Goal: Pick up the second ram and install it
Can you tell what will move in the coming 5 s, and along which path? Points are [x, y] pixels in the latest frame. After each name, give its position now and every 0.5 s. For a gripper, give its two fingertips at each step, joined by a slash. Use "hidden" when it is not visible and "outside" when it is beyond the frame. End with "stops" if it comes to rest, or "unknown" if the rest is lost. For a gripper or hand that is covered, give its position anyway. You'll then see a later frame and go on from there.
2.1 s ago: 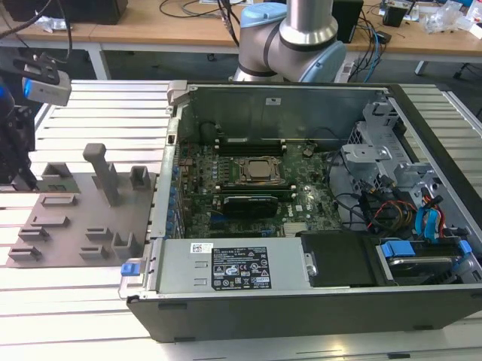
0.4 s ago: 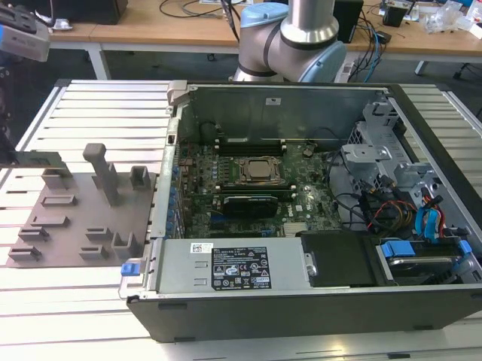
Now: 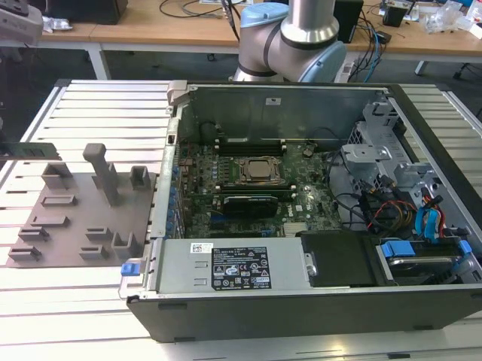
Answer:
green RAM stick: [2, 151] [1, 140] [4, 135] [26, 136] [63, 136] [101, 136] [130, 136] [154, 136] [180, 136] [210, 136] [228, 136]
gripper: [5, 146]/[3, 148] [2, 132]/[0, 134] [2, 131]/outside [32, 132]/[31, 134] [75, 134]/[74, 136] [110, 134]/[109, 136] [137, 134]/[136, 136] [162, 134]/[162, 136] [186, 134]/[186, 136] [212, 134]/[211, 136] [226, 134]/[225, 136]

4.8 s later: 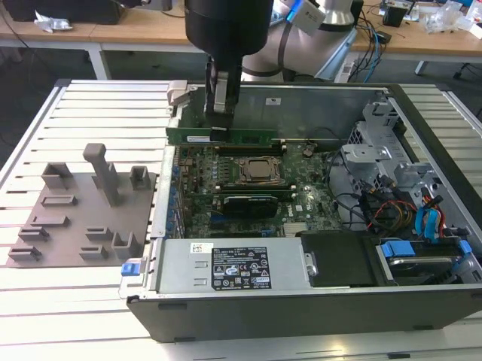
green RAM stick: [221, 136] [239, 136] [254, 136] [269, 135] [272, 138] [274, 141] [277, 144] [277, 147] [276, 149] [276, 152] [276, 154]
gripper: [222, 134]/[222, 136] [237, 134]/[237, 136] [259, 134]/[259, 136] [269, 132]/[269, 134] [274, 133]/[274, 135] [276, 136]/[276, 138] [276, 143]/[276, 145] [275, 150]/[275, 152] stops

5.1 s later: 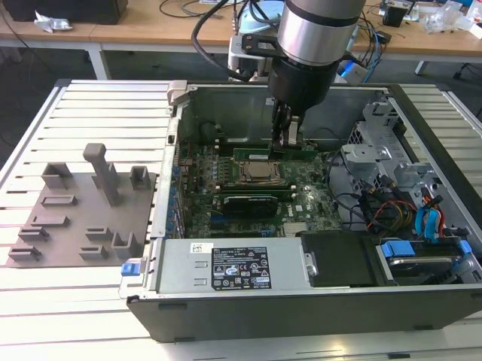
green RAM stick: [276, 155] [274, 159] [272, 165] [270, 168] [268, 172] [266, 175] [264, 177] [263, 179] [261, 181] [259, 183] [258, 184]
gripper: [274, 153]/[274, 154] [273, 159]/[273, 160] [272, 163]/[272, 165] [271, 167]/[271, 169] [270, 172]/[270, 174] [267, 173]/[267, 174] [260, 175]/[260, 176] [258, 178]/[258, 180] [257, 179]/[257, 181] stops

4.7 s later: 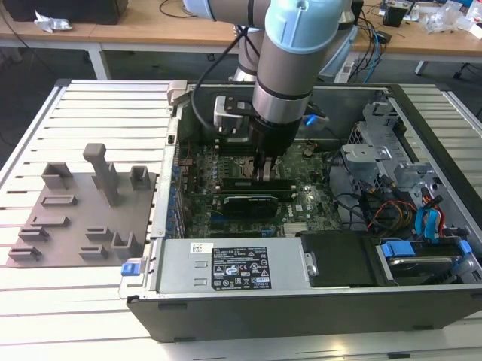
gripper: [256, 182]/[256, 183] [256, 182]/[256, 184] [256, 182]/[256, 183] [256, 182]/[256, 183] [256, 182]/[256, 184] [256, 183]/[256, 185] [256, 185]/[256, 186] [256, 183]/[256, 188] [257, 167]/[257, 173] [258, 162]/[258, 162] [260, 162]/[260, 162]

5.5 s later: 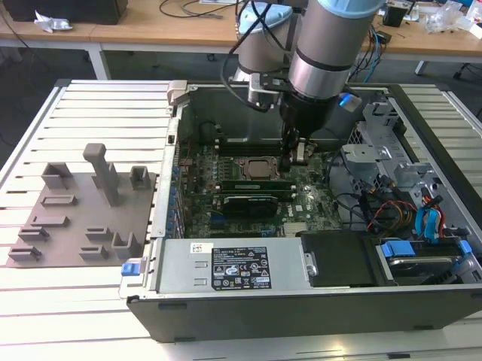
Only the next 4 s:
gripper: [285, 169]/[285, 170] [287, 174]/[287, 175] [285, 181]/[285, 181] [285, 177]/[285, 178] [266, 178]/[266, 178] [247, 179]/[247, 180] [240, 181]/[240, 181] [243, 178]/[243, 178] [255, 174]/[255, 174]

